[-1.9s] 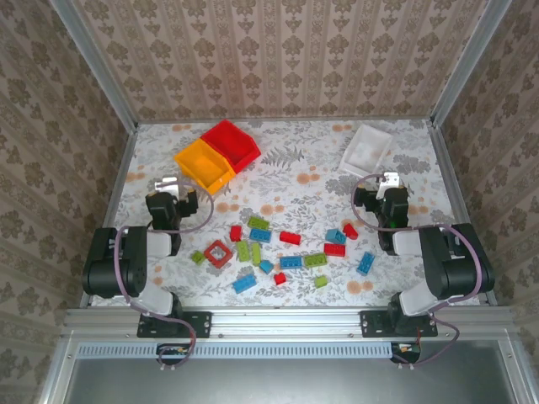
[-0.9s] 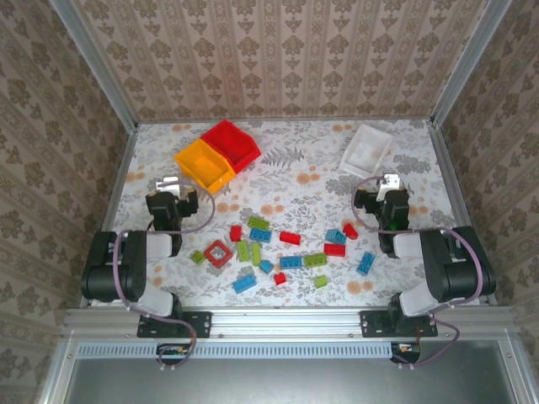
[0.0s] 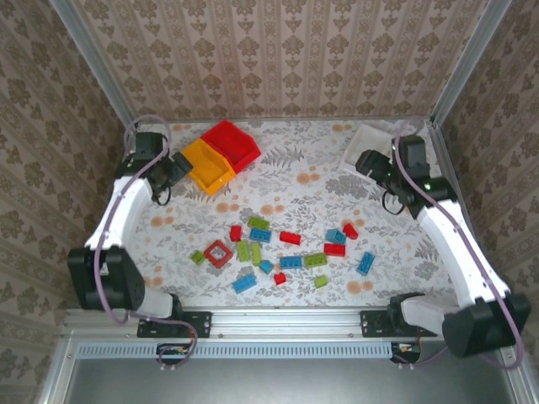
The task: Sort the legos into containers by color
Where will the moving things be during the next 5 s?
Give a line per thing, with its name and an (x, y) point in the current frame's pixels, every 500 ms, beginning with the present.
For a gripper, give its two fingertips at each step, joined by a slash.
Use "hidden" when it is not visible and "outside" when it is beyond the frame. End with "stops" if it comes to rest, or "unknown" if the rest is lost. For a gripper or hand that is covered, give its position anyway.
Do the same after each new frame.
yellow bin: (205, 166) (205, 166) (213, 169) (221, 171) (227, 174) (227, 175) (233, 178) stops
red bin: (231, 146) (231, 146) (242, 153) (253, 160) (262, 167) (265, 174) (272, 178) stops
white bin: (366, 152) (366, 152) (366, 152) (366, 152) (359, 156) (329, 171) (315, 178) stops
robot's left gripper: (160, 187)/(182, 168) (178, 177)/(193, 163) (194, 181)/(201, 177) (200, 181)/(203, 180) (210, 183)/(212, 182) (208, 181)/(211, 181) (217, 184)/(219, 184) (211, 184)/(222, 184) (202, 172)/(220, 170) (198, 210)/(218, 204) (177, 249)/(193, 240)
robot's right gripper: (366, 161)/(389, 175) (363, 165)/(384, 178) (379, 157)/(399, 169) (377, 154)/(393, 163) (378, 160)/(380, 161) (340, 177)/(343, 177) (330, 180)/(332, 180) (326, 179)/(335, 179) (326, 169)/(340, 168) (291, 220)/(304, 212) (243, 248)/(252, 239)

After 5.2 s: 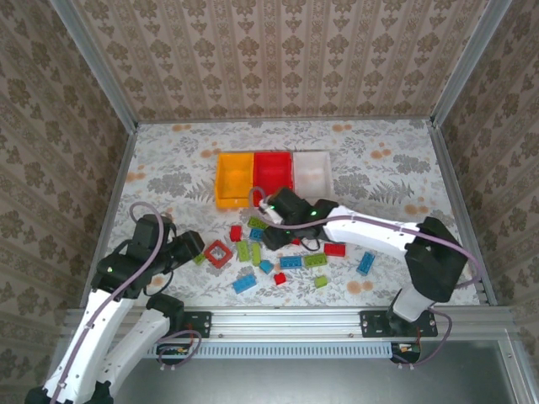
long red brick: (290, 238) (290, 238) (298, 222) (307, 205) (316, 189) stops
small green brick: (197, 258) (197, 258) (197, 258) (197, 258) (197, 258) (197, 258) (197, 258) (197, 258) (197, 259) (211, 215) (234, 185)
robot's left gripper: (182, 251)/(198, 242) (198, 243)/(215, 234) (214, 234)/(229, 227) (225, 226)/(241, 220) (238, 219)/(255, 217) (231, 220)/(248, 219) (183, 252)/(201, 239) (186, 266)/(201, 250) (194, 261)/(200, 255) (215, 187)/(223, 184) (229, 188)/(237, 186)
robot's right gripper: (267, 239)/(280, 229) (286, 244)/(300, 231) (289, 239)/(292, 236) (305, 187)/(310, 186) (312, 188)/(320, 188) (304, 178)/(316, 178) (268, 224)/(283, 215) (255, 241)/(269, 228) (254, 240)/(267, 227) (269, 197)/(286, 190) (288, 194)/(307, 190)

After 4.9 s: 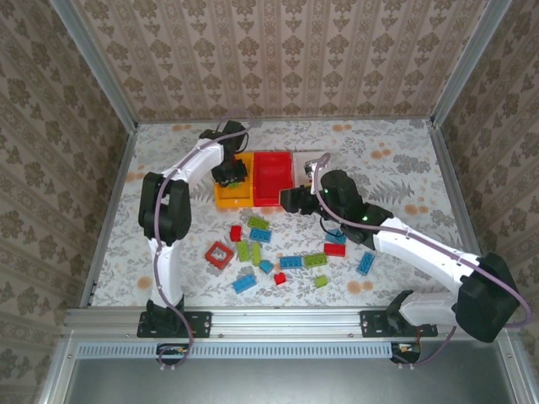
long blue brick: (365, 263) (365, 263) (365, 263) (365, 263) (365, 263) (326, 227) (290, 196) (271, 183) (274, 181) stops
robot's left gripper: (229, 185)/(236, 183) (229, 186)/(243, 183) (226, 192)/(239, 189) (226, 180)/(241, 179) (263, 211)/(279, 216) (261, 207)/(278, 211) (223, 195)/(241, 193) (211, 211)/(228, 208) (205, 216)/(222, 212) (211, 231)/(229, 228) (199, 261)/(217, 255)
robot's right gripper: (282, 192)/(301, 188) (322, 199)/(343, 202) (335, 214)/(355, 220) (358, 222)/(379, 232) (362, 258)/(379, 269) (358, 248)/(365, 251) (281, 186)/(288, 186) (265, 179)/(275, 179) (265, 173)/(278, 173) (271, 199)/(286, 195) (263, 232)/(276, 226)

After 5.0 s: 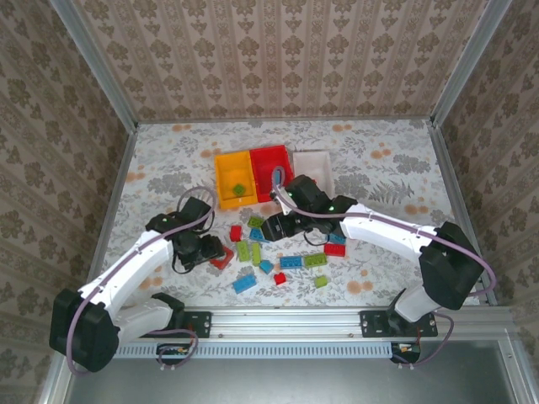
red square frame piece: (219, 255) (219, 255) (219, 254) (218, 253) (219, 253) (243, 230) (273, 201) (303, 173) (318, 173) (311, 173) (308, 173)
robot's left gripper: (199, 261)/(217, 255) (177, 264)/(191, 253) (169, 266)/(182, 254) (168, 265)/(182, 252) (168, 264)/(182, 252) (168, 264)/(183, 252) (170, 260)/(184, 249) (209, 217)/(223, 211) (252, 192)/(267, 189) (254, 192)/(269, 191) (246, 193)/(261, 192)
robot's right gripper: (263, 232)/(276, 226) (221, 249)/(228, 242) (219, 251)/(226, 245) (219, 249)/(226, 242) (218, 248)/(227, 239) (219, 251)/(227, 243) (220, 240)/(222, 239) (310, 171)/(312, 171) (317, 163)/(318, 163) (308, 163)/(312, 163) (308, 156)/(319, 156)

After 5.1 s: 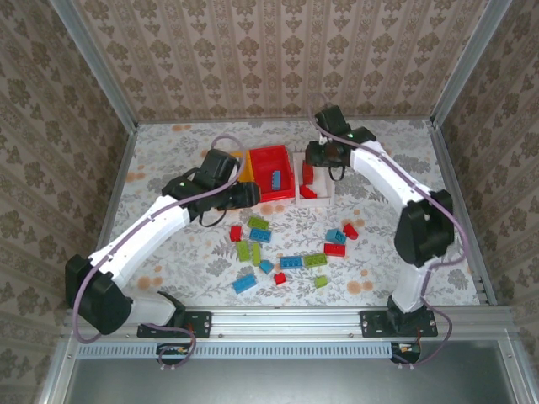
long green brick: (259, 223) (259, 223) (259, 223) (255, 216) (248, 204) (243, 195) (237, 190) (233, 186) stops
robot's left gripper: (240, 198)/(256, 196) (236, 227)/(251, 220) (246, 225)/(259, 215) (249, 227)/(260, 218) (246, 220)/(253, 215) (229, 169)/(236, 166) (228, 181)/(238, 180) (222, 178)/(238, 175) (200, 213)/(219, 206) (192, 219)/(210, 210) (203, 213)/(220, 204)
robot's right gripper: (310, 159)/(322, 159) (284, 235)/(300, 230) (281, 230)/(298, 222) (281, 229)/(298, 222) (281, 227)/(298, 220) (279, 203)/(295, 196) (280, 201)/(298, 194) (275, 238)/(290, 225) (264, 256)/(277, 239) (256, 246)/(264, 236) (265, 206)/(271, 203)

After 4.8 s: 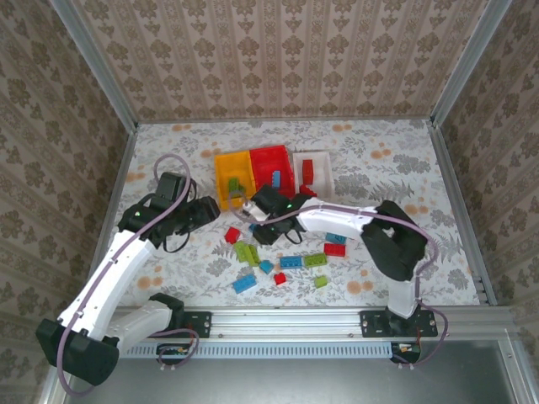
long blue brick: (260, 231) hidden (270, 182) stops
narrow green brick: (252, 256) (252, 256) (252, 256) (252, 256) (252, 256) (252, 256) (256, 245) (249, 210) (236, 170) (240, 177) (241, 174)
robot's left gripper: (195, 219)/(213, 210) (221, 203)/(238, 197) (225, 200)/(242, 193) (225, 201)/(242, 195) (227, 250)/(245, 244) (243, 264)/(260, 259) (254, 262)/(260, 260) (249, 209)/(255, 207) (235, 174)/(241, 172) (234, 181)/(244, 177) (228, 173)/(241, 168)
robot's right gripper: (260, 235)/(264, 231) (268, 178)/(274, 177) (265, 184)/(276, 184) (263, 175)/(276, 175) (265, 217)/(280, 210) (277, 238)/(291, 230) (281, 239)/(295, 230) (287, 225)/(302, 218) (281, 205)/(298, 200) (282, 205)/(298, 200) (274, 209)/(291, 203)

